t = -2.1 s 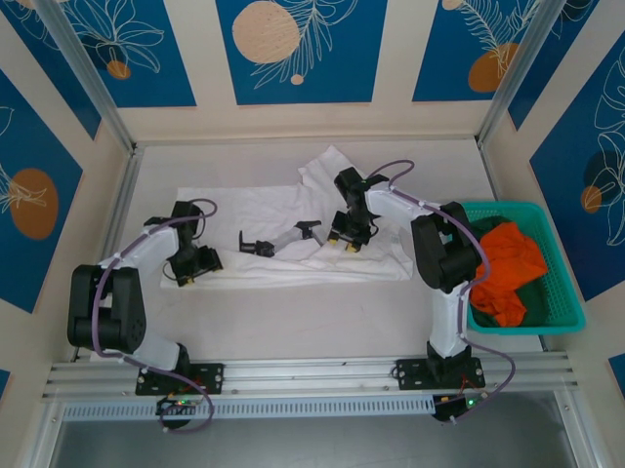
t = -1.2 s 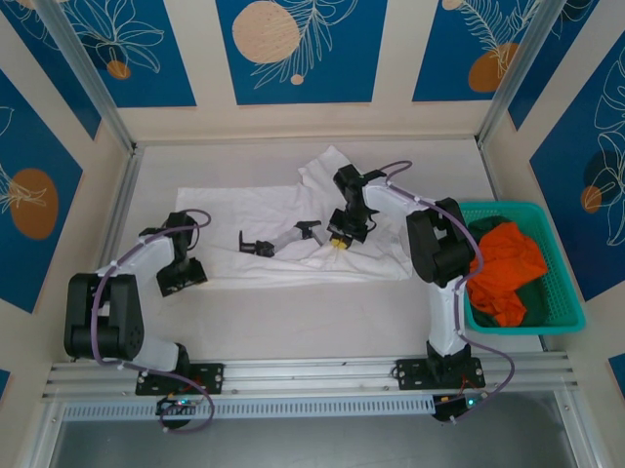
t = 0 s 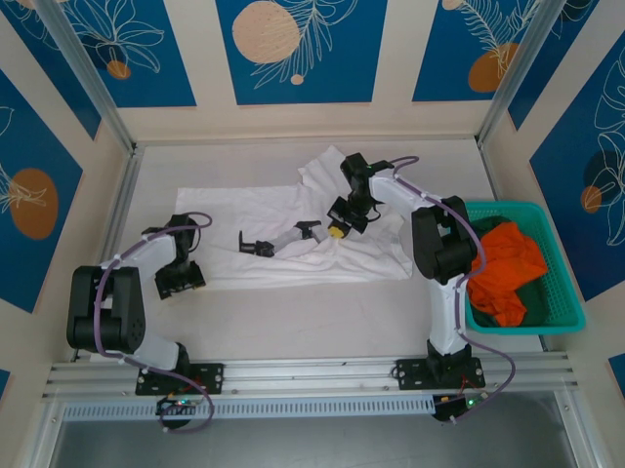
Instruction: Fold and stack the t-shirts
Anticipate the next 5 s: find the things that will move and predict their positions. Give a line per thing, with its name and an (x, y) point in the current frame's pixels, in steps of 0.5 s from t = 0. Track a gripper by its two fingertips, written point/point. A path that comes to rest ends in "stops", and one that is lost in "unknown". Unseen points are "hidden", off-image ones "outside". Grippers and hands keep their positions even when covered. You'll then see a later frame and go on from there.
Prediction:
robot's left gripper: (171, 295)/(193, 289) (171, 296)/(192, 289) (170, 290)/(194, 282) (248, 250)/(272, 250) (316, 227)/(332, 234) (319, 232)/(333, 239) (327, 235)/(328, 235) (323, 235)/(335, 242) (328, 239)/(332, 242) (328, 240)/(328, 240) (309, 221)/(309, 221)
robot's right gripper: (334, 234)/(334, 234) (321, 204)/(326, 209) (335, 201)/(347, 211) (346, 238)/(358, 246) (362, 264)/(372, 272) (359, 262)/(369, 269) (360, 264)/(369, 270) (362, 265)/(370, 272) (362, 266)/(370, 272) (363, 266)/(371, 272) (368, 272)/(376, 278)

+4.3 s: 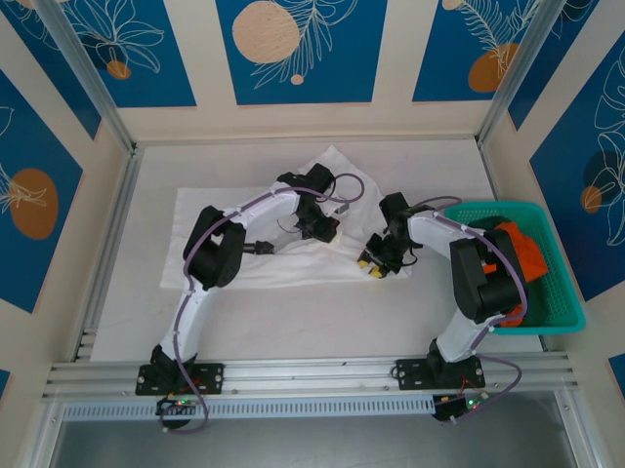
white t-shirt: (296, 232) (296, 232) (296, 232) (296, 232) (296, 233) (297, 234) (298, 235) (298, 236) (291, 252) stops
robot's left gripper: (330, 240)/(330, 240) (318, 232)/(318, 232) (289, 219)/(298, 221) (250, 219)/(269, 221) (189, 292)/(203, 283) (158, 297)/(174, 282) (198, 267)/(220, 258) (210, 293)/(233, 285) (196, 316)/(219, 303) (189, 279)/(215, 263) (176, 212)/(198, 198)
robot's right gripper: (363, 266)/(371, 272) (368, 271)/(375, 277) (369, 270)/(377, 278) (377, 256)/(385, 264) (395, 276)/(402, 284) (400, 275)/(412, 290) (373, 229)/(390, 243) (353, 210)/(366, 220) (356, 224)/(370, 234) (360, 234)/(376, 249) (352, 158)/(370, 169)

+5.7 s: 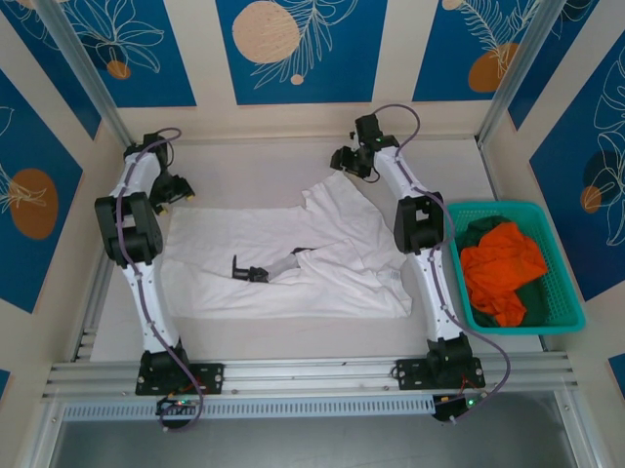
white t-shirt: (291, 257) (291, 257) (291, 257) (292, 256) (292, 255) (292, 255) (292, 254) (290, 255) (288, 263) (287, 272) (286, 275)
robot's left gripper: (168, 211)/(187, 201) (171, 216)/(187, 208) (173, 213)/(188, 206) (168, 213)/(186, 206) (168, 207)/(179, 202) (173, 209)/(178, 207) (176, 203)/(176, 203) (173, 200)/(173, 200) (159, 231)/(159, 231) (152, 248)/(153, 247) (136, 263)/(145, 252)
robot's right gripper: (335, 166)/(349, 170) (340, 171)/(341, 171) (347, 160)/(347, 160) (346, 159)/(346, 159) (345, 162)/(345, 162) (345, 162)/(345, 162) (346, 158)/(346, 158) (354, 158)/(354, 158) (366, 189)/(366, 189) (373, 224)/(373, 224) (396, 250)/(405, 255)

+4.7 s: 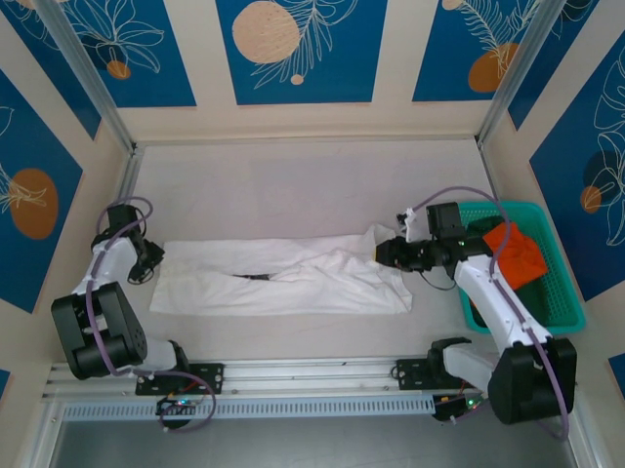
white t-shirt: (286, 275) (286, 275) (276, 272) (270, 270) stops
robot's left gripper: (144, 272)/(152, 264) (167, 231)/(178, 223) (198, 249)/(209, 245) (178, 245)/(191, 238) (209, 213)/(228, 204) (263, 238)/(282, 233) (262, 237)/(282, 233) (261, 236)/(281, 232) (261, 236)/(281, 232) (260, 236)/(281, 232) (239, 221)/(264, 218)
robot's right gripper: (374, 255)/(379, 257) (402, 240)/(408, 245) (355, 224)/(362, 228) (383, 230)/(390, 235) (355, 212)/(366, 219) (319, 228)/(332, 232) (319, 239)/(327, 240) (324, 249)/(325, 249) (313, 274)/(315, 274) (308, 282)/(320, 284) (348, 244)/(357, 249)

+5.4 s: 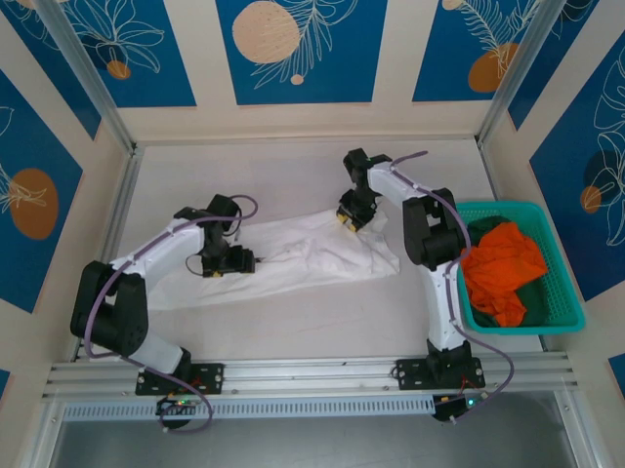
white t-shirt: (269, 257) (264, 229) (266, 228) (266, 228) (266, 229) (269, 231) (289, 241) (320, 252) (332, 256) stops
robot's left gripper: (223, 274)/(247, 272) (226, 289)/(250, 287) (229, 294)/(253, 293) (275, 300)/(299, 300) (239, 262)/(254, 259) (228, 285)/(242, 283) (292, 298)/(309, 295) (368, 309)/(389, 302) (305, 251)/(328, 243) (266, 331)/(286, 328) (274, 335)/(293, 333)
robot's right gripper: (345, 222)/(352, 228) (314, 160)/(322, 171) (332, 138)/(348, 151) (382, 242)/(399, 256) (379, 272)/(396, 284) (380, 285)/(397, 298) (383, 284)/(401, 298) (400, 280)/(417, 296) (377, 282)/(393, 295) (365, 341)/(381, 349) (359, 339)/(372, 346)

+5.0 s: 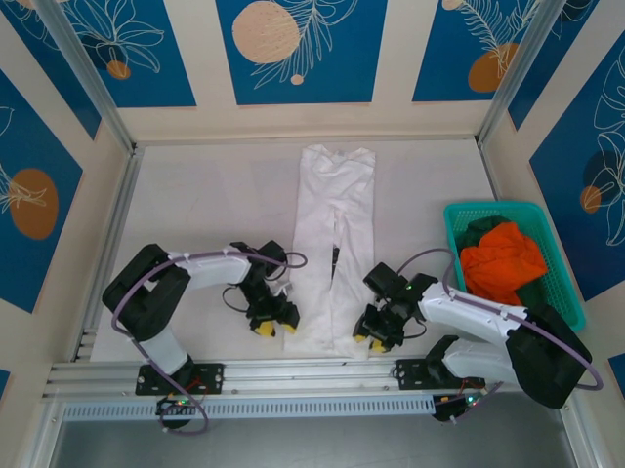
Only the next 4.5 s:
white t-shirt: (332, 256) (332, 256) (332, 256) (333, 256) (335, 256) (336, 256) (335, 254) (336, 228) (336, 214) (337, 210)
robot's left gripper: (274, 336)/(293, 333) (278, 339)/(284, 339) (279, 339)/(292, 338) (283, 342)/(293, 342) (291, 343)/(291, 343) (288, 341)/(288, 341) (286, 340)/(286, 340) (295, 282)/(295, 282) (298, 226)/(298, 226) (300, 217)/(301, 215)
robot's right gripper: (359, 339)/(371, 346) (364, 343)/(365, 344) (365, 342)/(370, 344) (365, 341)/(369, 344) (374, 341)/(375, 342) (380, 342)/(381, 343) (381, 339)/(382, 339) (375, 288)/(375, 288) (375, 222)/(376, 222) (371, 214)/(372, 215)

